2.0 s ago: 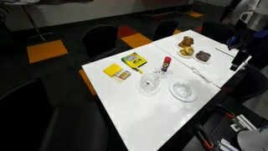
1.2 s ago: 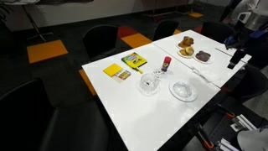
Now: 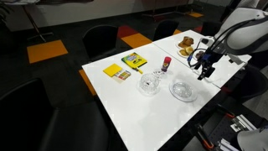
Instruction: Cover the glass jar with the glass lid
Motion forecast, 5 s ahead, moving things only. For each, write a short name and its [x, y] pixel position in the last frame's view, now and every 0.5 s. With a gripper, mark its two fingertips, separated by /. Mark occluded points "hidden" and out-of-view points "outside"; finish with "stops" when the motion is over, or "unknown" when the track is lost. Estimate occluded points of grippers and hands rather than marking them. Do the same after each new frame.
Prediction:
gripper: [196, 69]/[199, 79] [194, 79]/[199, 89] [192, 79]/[198, 90] [187, 77]/[191, 88] [186, 77]/[191, 87] [184, 77]/[188, 88] [186, 80]/[188, 90] [189, 81]/[190, 89] [185, 80]/[186, 90] [182, 80]/[183, 90] [180, 83]/[181, 87]

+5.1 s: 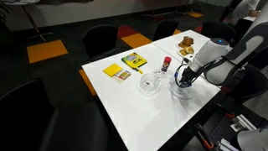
gripper: [180, 82]/[180, 86] [178, 84]/[178, 85] [178, 81]/[178, 87] [180, 77]/[180, 87] [181, 78]/[181, 88] [183, 80]/[183, 90] [185, 83]/[185, 87] [185, 79]/[186, 87] [184, 81]/[184, 85] stops

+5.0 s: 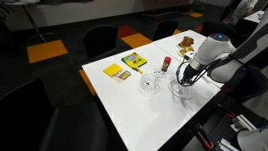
clear glass lid: [179, 87] [175, 83] [171, 75] [160, 66] [153, 69] [150, 74] [151, 78] [152, 79] stops
gripper: [182, 81]/[182, 83] [178, 78]/[178, 80] [175, 69]/[175, 70] [164, 60]/[164, 62] [155, 63]/[156, 65] [151, 69]/[152, 71] [154, 72]/[155, 74] [155, 73]/[155, 74] [154, 74]/[155, 75] [152, 71]/[156, 76] [151, 64]/[156, 75]

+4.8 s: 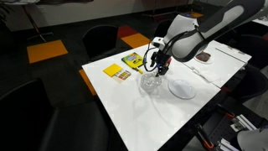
gripper: [151, 67]/[156, 76] [150, 63]/[156, 73] [158, 64]/[163, 74] [163, 71]/[167, 82] [166, 72]/[168, 83] [168, 75]/[170, 86] [168, 76]/[170, 87] [167, 77]/[169, 88] [165, 78]/[166, 87] [164, 80]/[164, 83] [163, 81]/[163, 81]

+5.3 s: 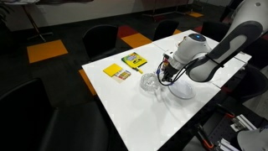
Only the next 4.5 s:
gripper: [162, 81]/[162, 81] [162, 81]/[162, 81] [161, 80]/[161, 80] [161, 77]/[161, 77] [160, 76]/[160, 76] [158, 76]/[158, 76] [157, 77]/[157, 77] [156, 77]/[156, 77] [157, 76]/[157, 76] [157, 73]/[157, 73]

